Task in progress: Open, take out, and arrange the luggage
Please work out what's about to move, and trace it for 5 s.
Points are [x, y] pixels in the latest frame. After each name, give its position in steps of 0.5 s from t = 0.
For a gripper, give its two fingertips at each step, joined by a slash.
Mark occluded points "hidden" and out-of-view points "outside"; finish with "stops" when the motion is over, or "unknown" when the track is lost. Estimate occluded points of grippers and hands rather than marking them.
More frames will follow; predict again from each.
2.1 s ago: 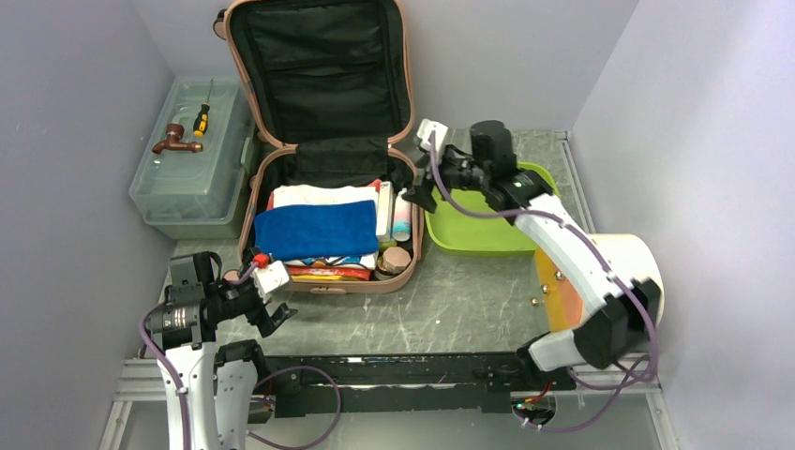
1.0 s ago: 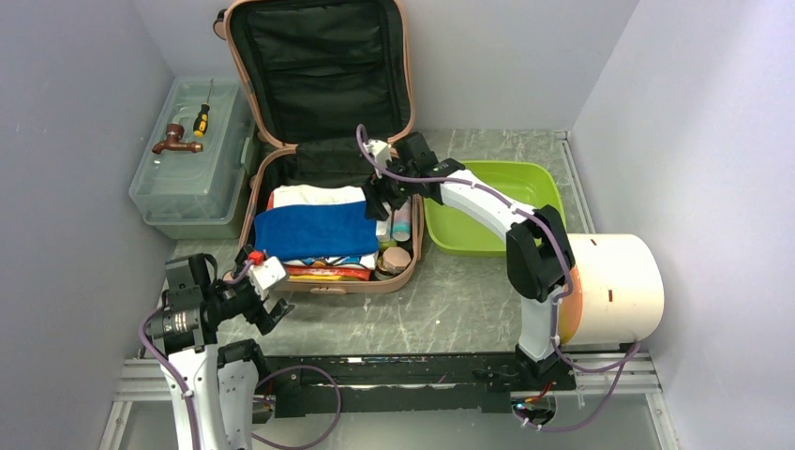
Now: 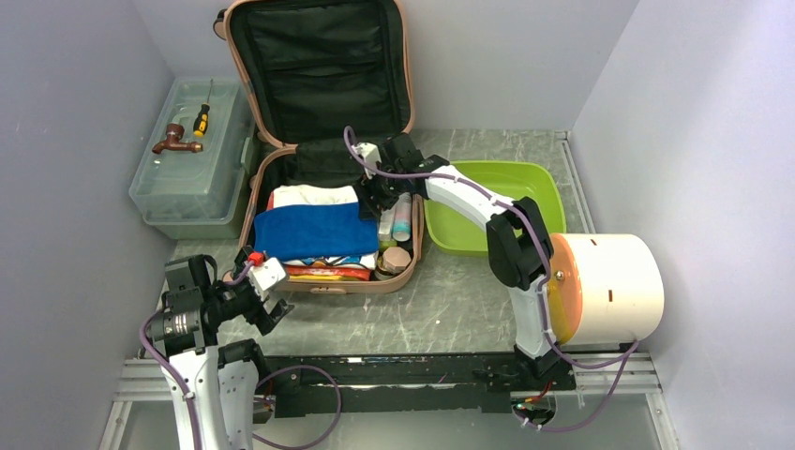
blue folded towel: [317, 230] [317, 230] [317, 230] [317, 230] [317, 230] [317, 230] [317, 230] [343, 214] [371, 209] [384, 206] [384, 206]
right gripper: [360, 218]/[375, 220] [365, 220]/[376, 221] [368, 222]/[375, 222] [367, 224]/[374, 224] [364, 227]/[372, 227] [360, 225]/[369, 226] [365, 223]/[372, 222] [380, 192]/[389, 193] [408, 193]/[418, 195] [420, 197]/[431, 198] [422, 198]/[430, 201]

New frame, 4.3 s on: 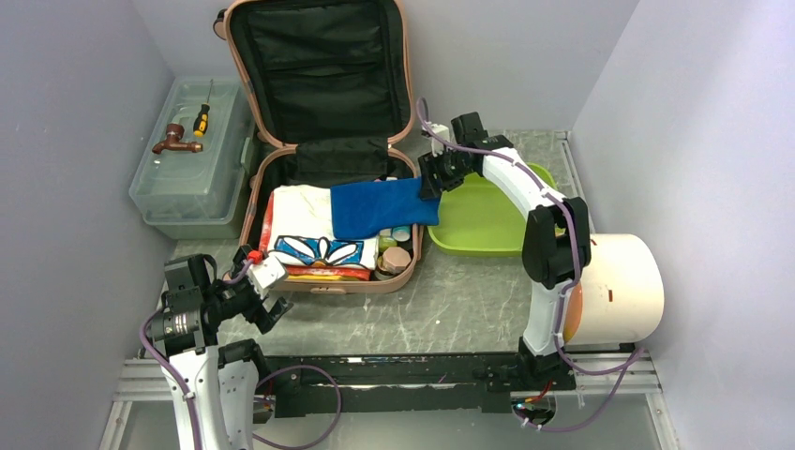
blue folded towel: [384, 206] [384, 206] [384, 206] [384, 206] [384, 206] [385, 206] [394, 204] [416, 199] [425, 198] [432, 198] [432, 198]
right gripper: [420, 196]/[431, 198] [422, 198]/[430, 200] [424, 199]/[429, 202] [424, 200]/[428, 204] [425, 204]/[428, 208] [426, 205]/[429, 209] [438, 204]/[442, 207] [461, 199]/[465, 201] [470, 198]/[475, 199] [476, 198]/[481, 199] [477, 198]/[482, 199]

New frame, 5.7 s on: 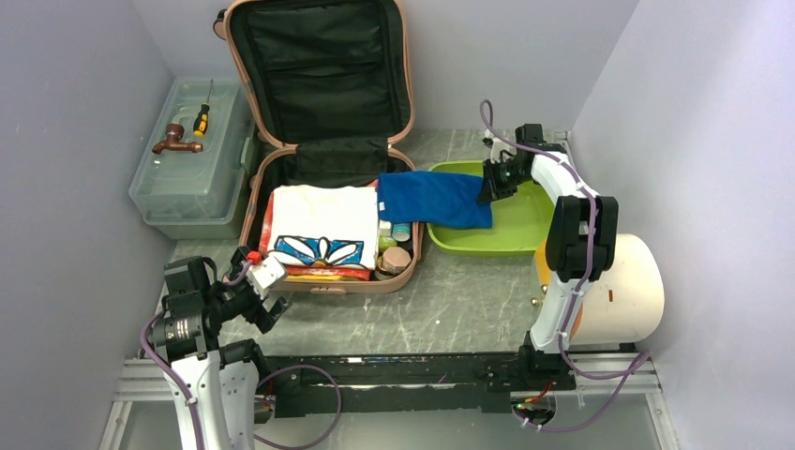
blue folded towel: [435, 199] [437, 199] [440, 199] [451, 197] [465, 199] [481, 204] [487, 206] stops
right gripper: [478, 201]/[483, 204] [481, 201]/[486, 204] [482, 201]/[487, 204] [492, 197]/[497, 199] [505, 197]/[510, 199] [519, 202]/[524, 203] [528, 204]/[533, 205] [517, 214]/[527, 213] [515, 202]/[526, 202] [511, 204]/[524, 199] [471, 195]/[488, 205]

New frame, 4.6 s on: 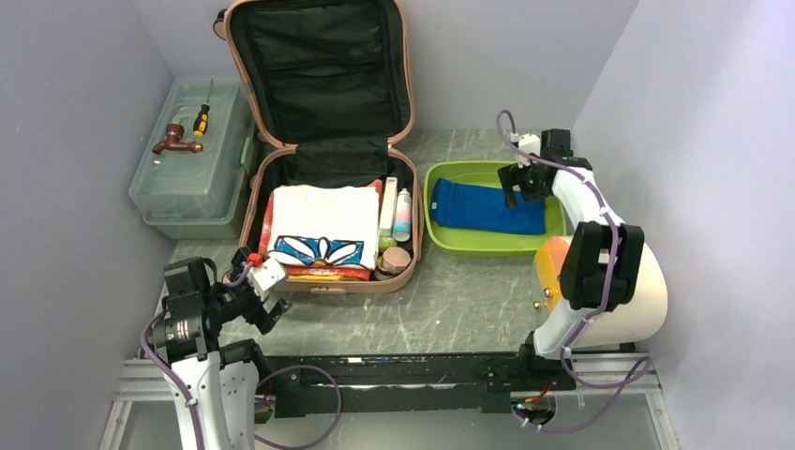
left gripper: [291, 305]/[245, 249] [291, 305]/[245, 249] [290, 302]/[244, 247] [289, 301]/[244, 246] [292, 296]/[248, 242] [307, 264]/[278, 217] [336, 279]/[321, 230] [366, 296]/[365, 244] [359, 287]/[361, 275] [339, 283]/[342, 274] [340, 287]/[344, 276]
right gripper: [509, 206]/[523, 200] [455, 190]/[474, 206] [424, 225]/[446, 235] [415, 234]/[437, 242] [418, 231]/[441, 239] [430, 223]/[454, 232] stops

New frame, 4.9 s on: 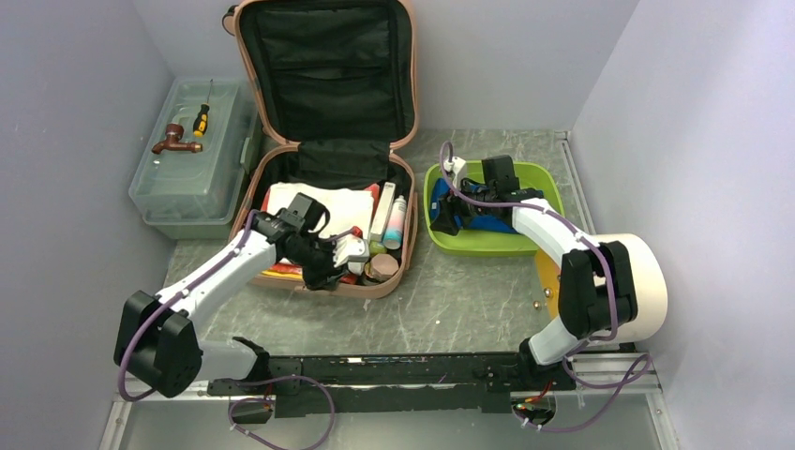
left gripper: [339, 287]/[344, 276] [343, 289]/[346, 280] [343, 289]/[349, 274] [347, 260]/[341, 208] [348, 254]/[344, 214] [349, 258]/[351, 247] [342, 239]/[341, 230] [336, 229]/[335, 220] [334, 227]/[332, 219] stops
right gripper: [432, 226]/[455, 235] [418, 225]/[436, 232] [424, 220]/[444, 228] [425, 220]/[447, 228] [422, 220]/[444, 228] [418, 220]/[440, 228] [386, 218]/[405, 194] [369, 219]/[381, 184] [364, 225]/[368, 196] [359, 231]/[354, 208] [356, 228]/[346, 211]

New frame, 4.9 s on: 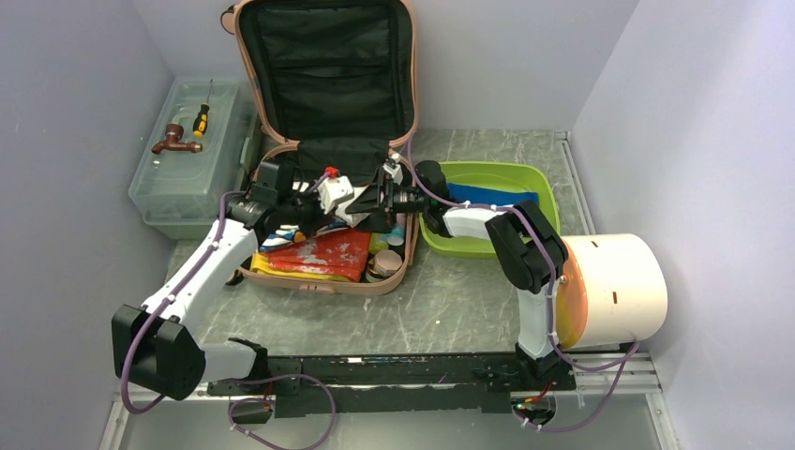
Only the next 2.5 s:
white shirt with blue flower print: [320, 214] [319, 218] [317, 223] [317, 219] [373, 198] [447, 201]
left gripper: [330, 226]/[328, 219] [321, 230]/[310, 210] [312, 234]/[292, 201] [306, 271]/[279, 232] [307, 287]/[282, 238] [304, 295]/[280, 242]
right gripper: [356, 227]/[345, 210] [352, 229]/[348, 218] [348, 231]/[350, 226] [344, 222]/[348, 218] [404, 194]/[409, 190] [484, 203]/[489, 201]

